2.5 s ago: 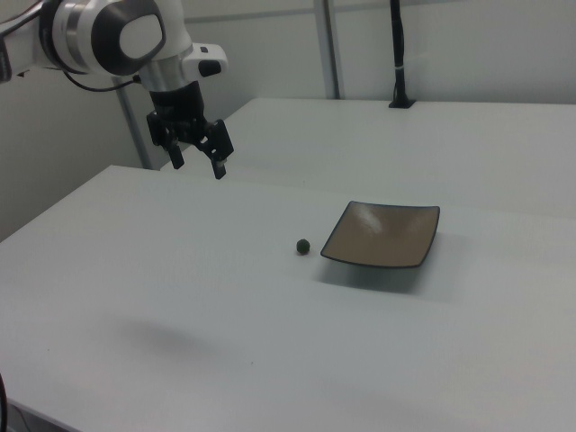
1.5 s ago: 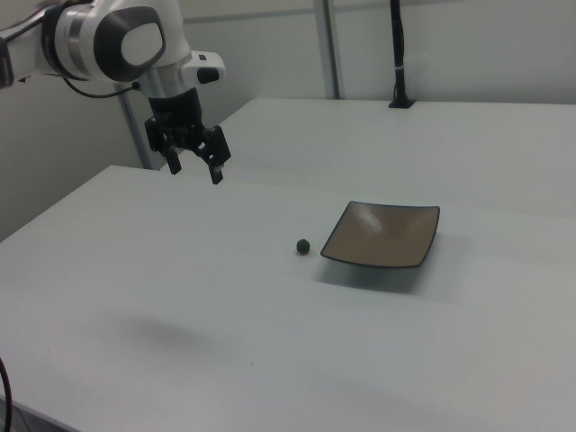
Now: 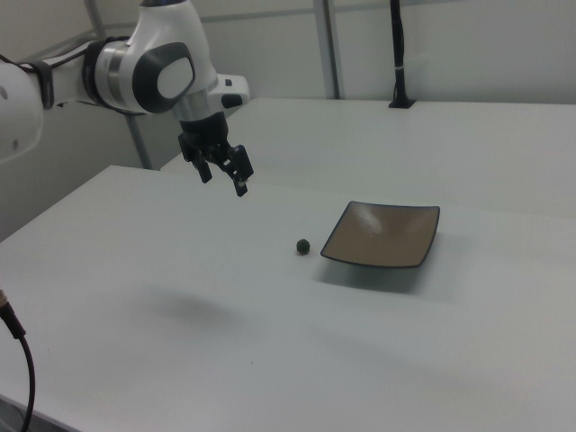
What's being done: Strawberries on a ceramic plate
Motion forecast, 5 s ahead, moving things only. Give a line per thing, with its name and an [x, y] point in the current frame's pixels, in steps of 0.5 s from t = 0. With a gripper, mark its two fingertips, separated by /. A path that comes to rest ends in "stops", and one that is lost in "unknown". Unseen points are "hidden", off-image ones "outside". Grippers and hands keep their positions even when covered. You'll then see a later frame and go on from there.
small strawberry: [303, 247] [303, 247] [303, 247] [303, 247] [303, 247] [303, 247] [303, 247] [303, 247] [303, 246] [303, 241] [300, 231]
gripper: [242, 194]/[210, 182] [261, 198]/[237, 180] [282, 211]/[261, 193] [293, 229]/[274, 210] [298, 243]/[280, 223] [301, 246]/[284, 225] [304, 249]/[287, 228] [309, 253]/[294, 235] [309, 251]/[298, 239] [309, 249]/[301, 242] [306, 238]/[298, 231]

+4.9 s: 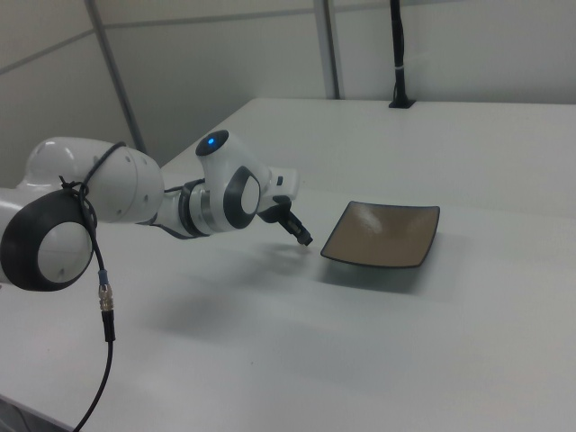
small strawberry: [302, 238] [294, 214] [285, 191] [301, 189] [331, 198] [355, 206] [367, 208] [375, 215] [374, 237] [374, 248] [374, 248]
gripper: [309, 242]/[302, 234] [295, 219]/[288, 212] [281, 194]/[274, 186] [305, 189]/[295, 182] [336, 203]/[323, 199] [367, 209]/[353, 206] [382, 208]/[368, 206] [388, 212]/[365, 208] [392, 209]/[357, 203] [376, 194]/[339, 188] [301, 179]/[259, 171]

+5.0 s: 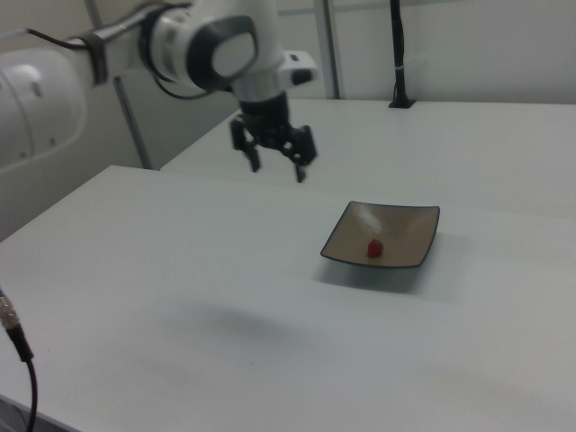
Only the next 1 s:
gripper: [300, 179]/[258, 170] [217, 173]/[176, 163] [197, 173]/[157, 163]

